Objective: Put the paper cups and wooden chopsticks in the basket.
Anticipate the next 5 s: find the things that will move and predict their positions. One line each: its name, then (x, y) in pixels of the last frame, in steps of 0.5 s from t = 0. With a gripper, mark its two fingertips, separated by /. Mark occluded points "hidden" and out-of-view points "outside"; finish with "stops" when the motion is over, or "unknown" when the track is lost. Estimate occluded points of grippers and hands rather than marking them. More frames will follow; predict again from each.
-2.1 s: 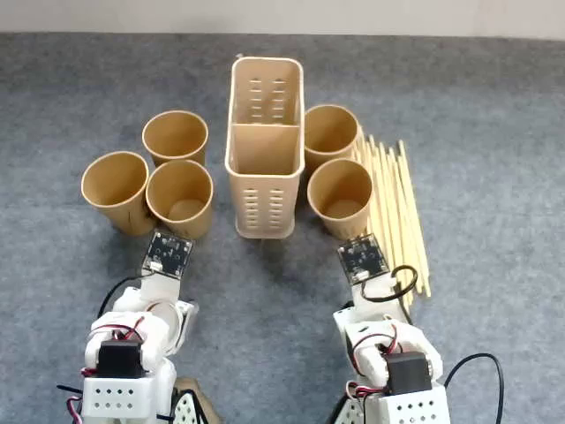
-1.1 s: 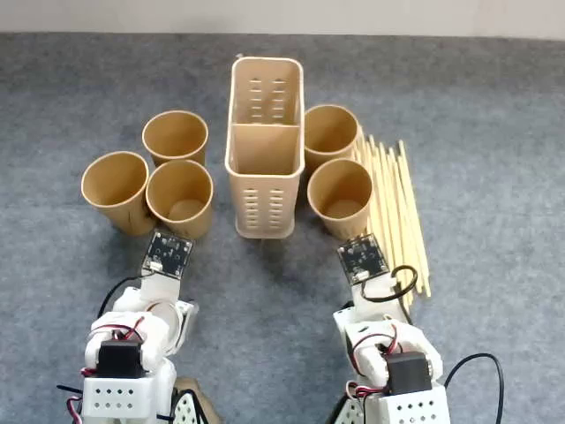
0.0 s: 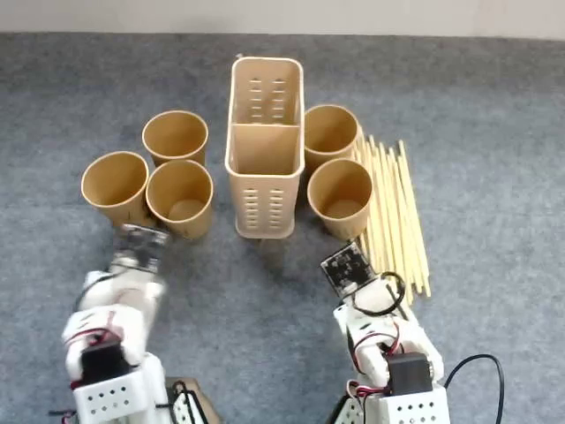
brown paper cup: (120, 192) (120, 192) (120, 192) (120, 192) (120, 192) (115, 192) (84, 183) (55, 119) (206, 57) (269, 81) (272, 89)
brown paper cup: (341, 198) (341, 198) (341, 198) (341, 198) (341, 198) (338, 201) (335, 208) (360, 180) (360, 161) (360, 163) (346, 147)
left gripper: (134, 293)/(148, 296) (43, 288)/(57, 285) (11, 219)/(38, 211) (35, 184)/(77, 175) (51, 188)/(86, 181) (70, 196)/(95, 192) (58, 182)/(66, 179) (30, 134)/(35, 130) (165, 78)/(174, 78) (231, 88)/(248, 90) (206, 83)/(254, 83)
right gripper: (369, 314)/(355, 320) (401, 306)/(386, 307) (416, 271)/(393, 270) (412, 207)/(381, 210) (380, 191)/(352, 196) (374, 206)/(349, 211) (370, 204)/(361, 206) (399, 177)/(389, 178) (410, 163)/(398, 166) (409, 164)/(398, 166) (395, 149)/(384, 152)

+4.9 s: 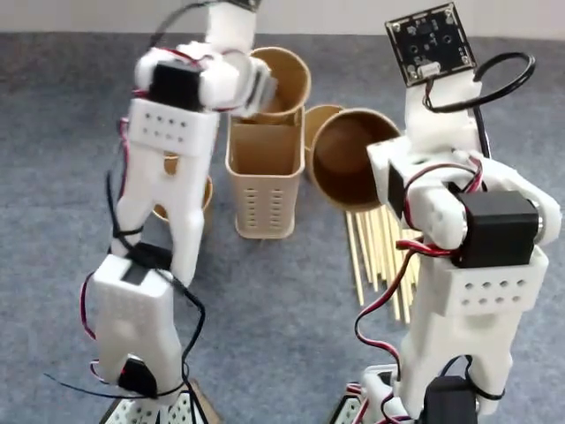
brown paper cup: (273, 87) (267, 97) (267, 97) (267, 97) (267, 97) (267, 97) (267, 97) (263, 97) (259, 97) (259, 97) (266, 97)
brown paper cup: (359, 160) (292, 97) (278, 91) (278, 90) (276, 89) (273, 60) (269, 54) (264, 71) (258, 91) (261, 97) (271, 100)
left gripper: (228, 88)/(274, 92) (119, 60)/(175, 49) (65, 63)/(121, 46) (63, 72)/(118, 57) (65, 75)/(121, 61) stops
right gripper: (409, 161)/(397, 163) (340, 102)/(329, 107) (319, 99)/(309, 102) (318, 89)/(307, 92) (311, 80)/(300, 84) (305, 62)/(294, 67) (299, 63)/(289, 68) (296, 77)/(286, 82) (293, 93)/(283, 99) (298, 98)/(288, 104) (306, 101)/(297, 107)

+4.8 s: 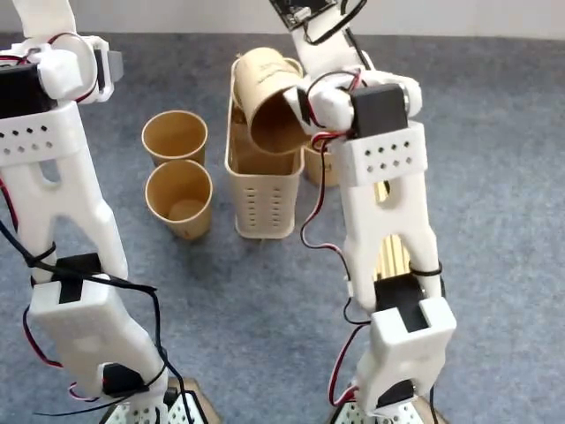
brown paper cup: (274, 100) (267, 100) (267, 84) stops
brown paper cup: (328, 144) (328, 144) (328, 144) (328, 144) (328, 144) (328, 144) (328, 144) (326, 146) (327, 138) (334, 128) (333, 136)
left gripper: (66, 78)/(122, 65) (66, 78)/(122, 65) (72, 81)/(126, 72) (72, 82)/(124, 73) (80, 112)/(128, 105) (107, 156)/(152, 157) (135, 199)/(175, 209) (147, 216)/(173, 226) (131, 199)/(147, 202) (110, 183)/(132, 185) (142, 196)/(177, 200)
right gripper: (310, 102)/(300, 109) (301, 99)/(291, 105) (302, 78)/(292, 83) (305, 72)/(281, 79) (389, 109)/(353, 112) (387, 119)/(353, 121) (365, 126)/(336, 128) (353, 144)/(331, 145) (355, 134)/(344, 135) (363, 122)/(354, 123) (362, 129)/(352, 131)

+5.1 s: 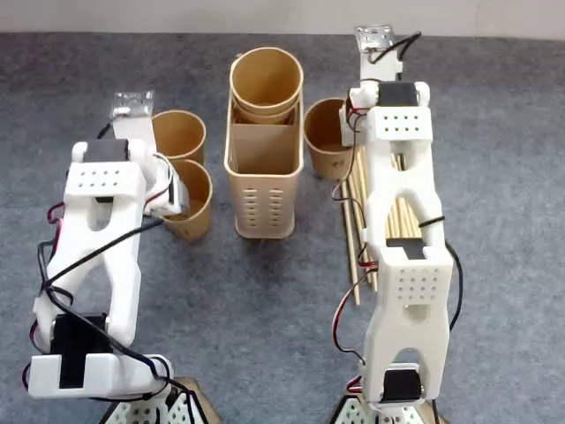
brown paper cup: (333, 138) (344, 99) (316, 63) (266, 56) (270, 76) (270, 78) (267, 79) (266, 84) stops
brown paper cup: (180, 199) (177, 200) (147, 178) (85, 123) (60, 93) (71, 91) (79, 91) (116, 87) (240, 79) (251, 77) (261, 74)
left gripper: (148, 199)/(185, 203) (146, 197)/(166, 200) (116, 181)/(125, 182) (51, 143)/(60, 141) (24, 119)/(33, 116) (34, 117)/(44, 113) (42, 115)/(52, 111) (76, 111)/(86, 108) (194, 96)/(206, 98) (209, 89)/(235, 91) (225, 83)/(264, 84)
right gripper: (362, 131)/(352, 132) (381, 99)/(370, 100) (358, 67)/(347, 69) (307, 58)/(296, 61) (307, 73)/(296, 76) (307, 73)/(296, 77) (308, 67)/(286, 69) (330, 73)/(295, 77) (421, 111)/(379, 115) (414, 173)/(376, 175) (408, 235)/(373, 235)

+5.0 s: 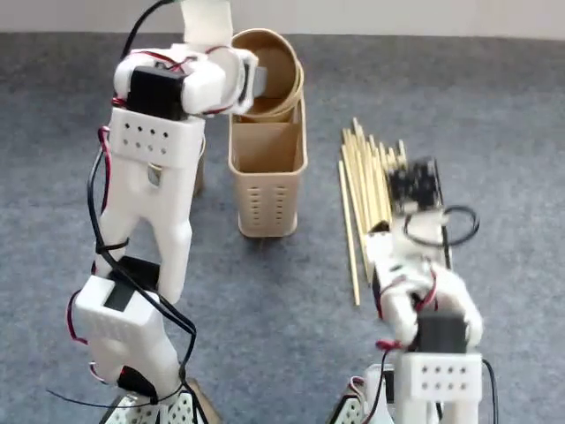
brown paper cup: (174, 155) (174, 155) (174, 155) (185, 158) (187, 158) (176, 156) (174, 142) (194, 86) (236, 46) (263, 70) (269, 69)
left gripper: (225, 83)/(264, 84) (157, 79)/(198, 71) (89, 75)/(132, 57) (107, 120)/(143, 109) (120, 132)/(156, 125) (119, 122)/(155, 115) (143, 144)/(162, 143) (156, 98)/(165, 99) (191, 64)/(201, 66) (227, 79)/(239, 80) (226, 72)/(269, 77)
right gripper: (408, 235)/(373, 235) (393, 249)/(356, 250) (377, 262)/(340, 265) (374, 266)/(336, 270) stops

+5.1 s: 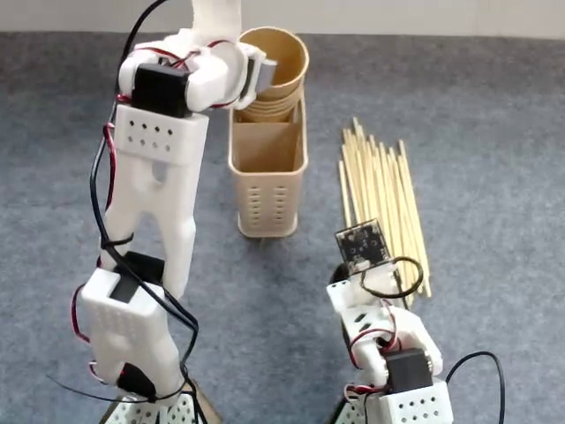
brown paper cup: (268, 90) (264, 91) (257, 92) (266, 92) stops
brown paper cup: (268, 85) (264, 87) (256, 88) (266, 87) stops
brown paper cup: (268, 80) (264, 82) (256, 85) (266, 83) stops
brown paper cup: (270, 69) (263, 77) (256, 80) (266, 79) stops
few wooden chopsticks: (407, 217) (407, 217) (407, 217) (407, 217) (407, 217) (407, 217) (407, 217) (407, 214) (405, 200) (426, 130) (442, 78)
wooden chopstick: (395, 223) (395, 223) (395, 223) (395, 223) (395, 223) (395, 223) (395, 223) (396, 221) (399, 212) (410, 171) (380, 230)
left gripper: (226, 71)/(275, 76) (207, 81)/(251, 86) (218, 88)/(258, 95) (185, 63)/(237, 59) (128, 105)/(179, 101) (155, 198)/(189, 203) (156, 216)/(195, 218) (157, 230)/(201, 230) stops
right gripper: (374, 268)/(336, 273) (374, 268)/(336, 273) (374, 268)/(336, 273) (374, 268)/(336, 273) (381, 266)/(343, 270) (409, 254)/(369, 251) (412, 227)/(376, 224) (414, 203)/(383, 202) (408, 196)/(392, 195) (431, 138)/(419, 137) (448, 94)/(437, 92)

